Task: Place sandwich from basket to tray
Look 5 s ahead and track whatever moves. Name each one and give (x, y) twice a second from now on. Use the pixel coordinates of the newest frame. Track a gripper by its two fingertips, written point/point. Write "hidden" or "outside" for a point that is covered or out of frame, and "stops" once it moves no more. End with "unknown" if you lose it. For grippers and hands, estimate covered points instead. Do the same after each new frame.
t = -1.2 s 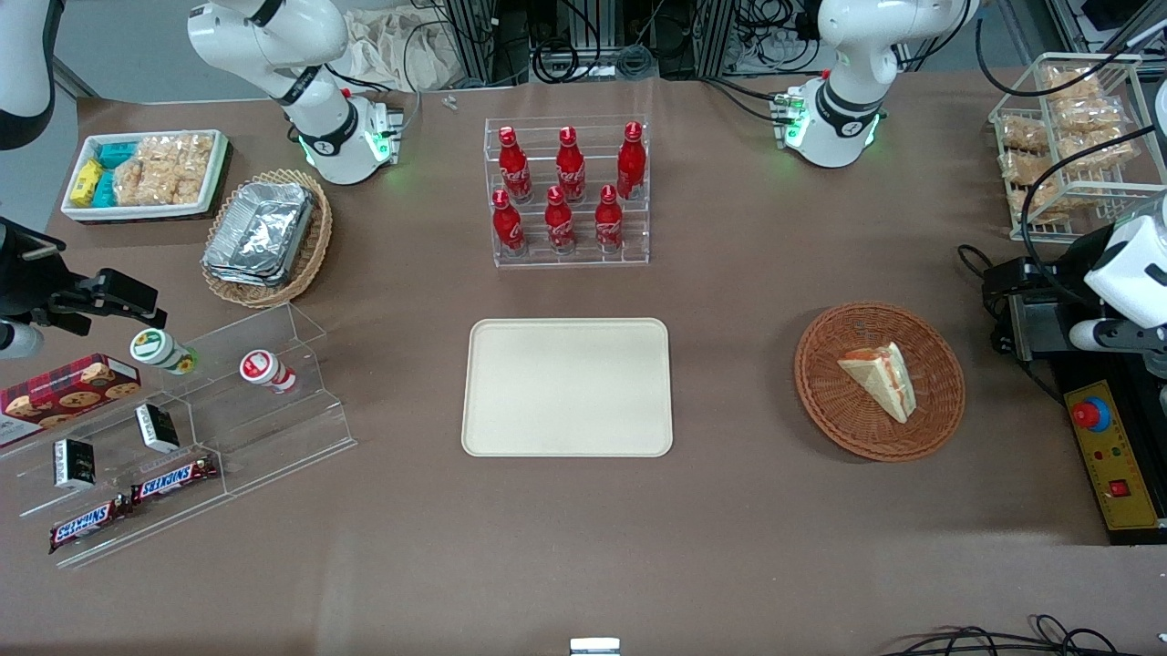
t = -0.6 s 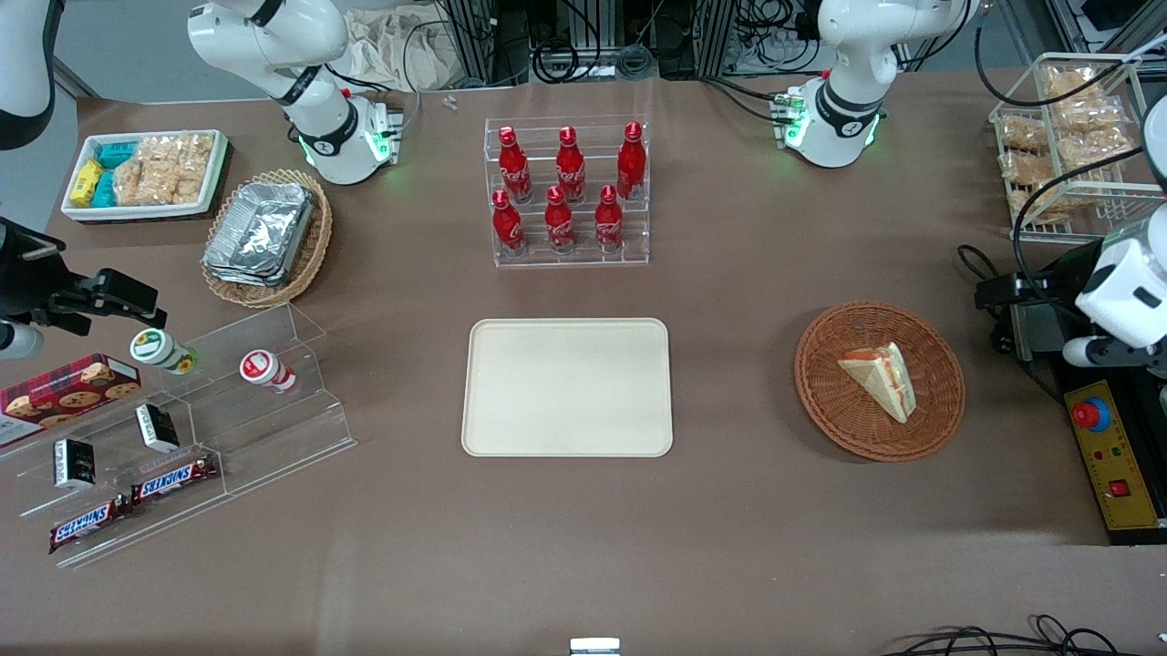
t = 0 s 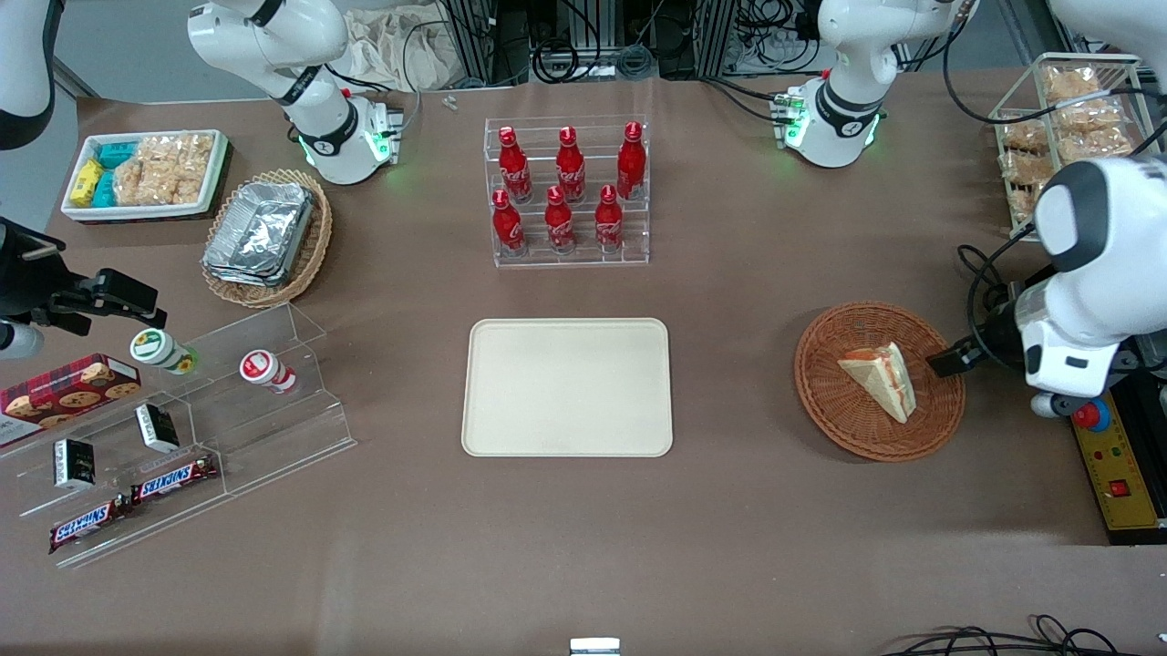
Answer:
wrapped triangular sandwich: (882, 377) (882, 377) (882, 377) (894, 374) (907, 370) (870, 358) (749, 330) hidden hidden hidden hidden
gripper: (937, 374)/(981, 343) (896, 397)/(928, 361) (882, 390)/(912, 356) (878, 391)/(901, 361) (888, 386)/(897, 373) (932, 341)/(941, 333) (753, 296)/(766, 293) (638, 346)/(648, 345) (639, 369)/(648, 369) (629, 369)/(656, 368) (638, 374)/(693, 367)

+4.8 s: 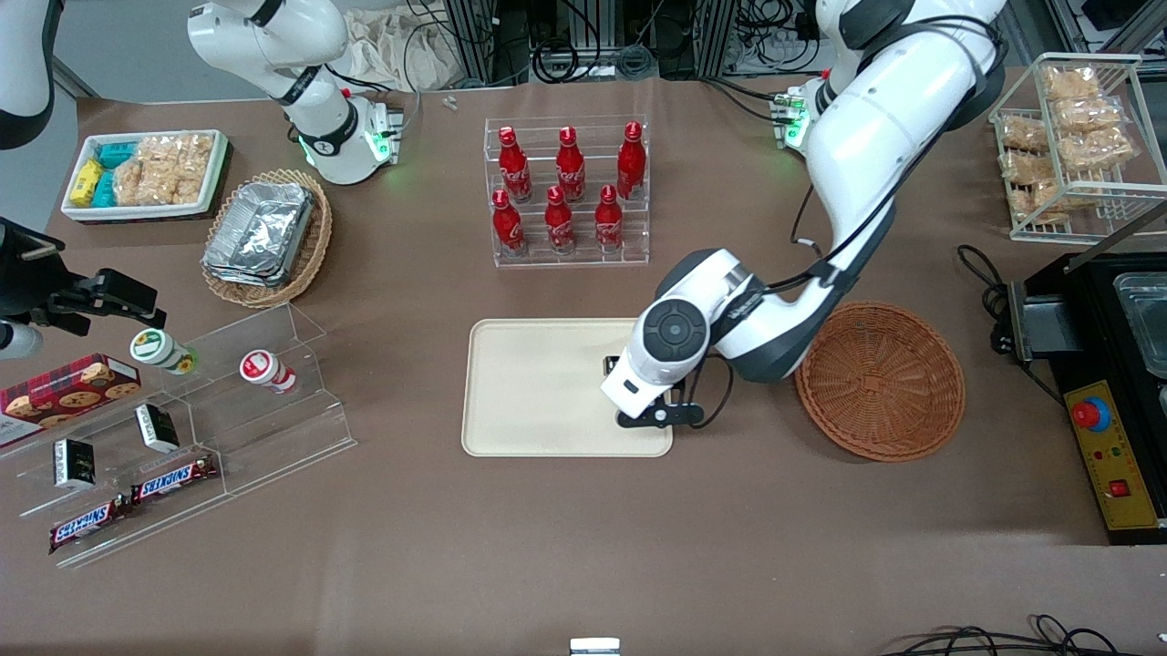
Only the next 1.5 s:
gripper: (622, 377)/(673, 372) (696, 360)/(759, 351) (871, 321)/(942, 326) (909, 304)/(978, 313)

